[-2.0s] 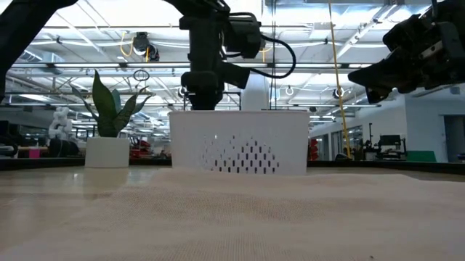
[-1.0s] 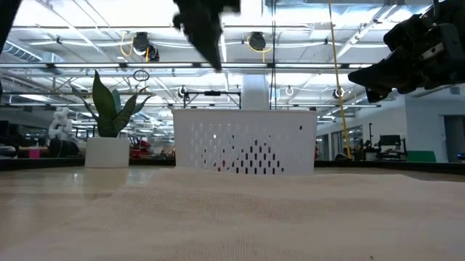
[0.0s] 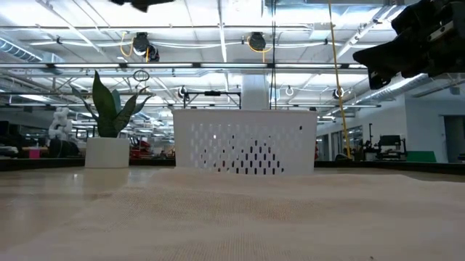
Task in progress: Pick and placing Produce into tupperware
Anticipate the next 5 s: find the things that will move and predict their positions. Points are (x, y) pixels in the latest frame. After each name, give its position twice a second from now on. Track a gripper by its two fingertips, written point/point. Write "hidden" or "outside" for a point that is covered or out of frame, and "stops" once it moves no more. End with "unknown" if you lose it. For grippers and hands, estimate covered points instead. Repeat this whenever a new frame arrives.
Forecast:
robot's left gripper: outside (133, 27)/(133, 27) (131, 27)/(131, 27) (120, 35)/(120, 35) (103, 43)/(103, 43) (100, 57)/(100, 57) (98, 60)/(98, 60) (95, 60)/(95, 60) (95, 64)/(95, 64) stops
robot's right gripper: (353, 57)/(353, 57) (356, 56)/(356, 56) (356, 56)/(356, 56) (360, 50)/(360, 50) (360, 50)/(360, 50) (365, 45)/(365, 45) (370, 42)/(370, 42) (372, 49)/(372, 49) (376, 46)/(376, 46) (375, 48)/(375, 48) (383, 48)/(383, 48)

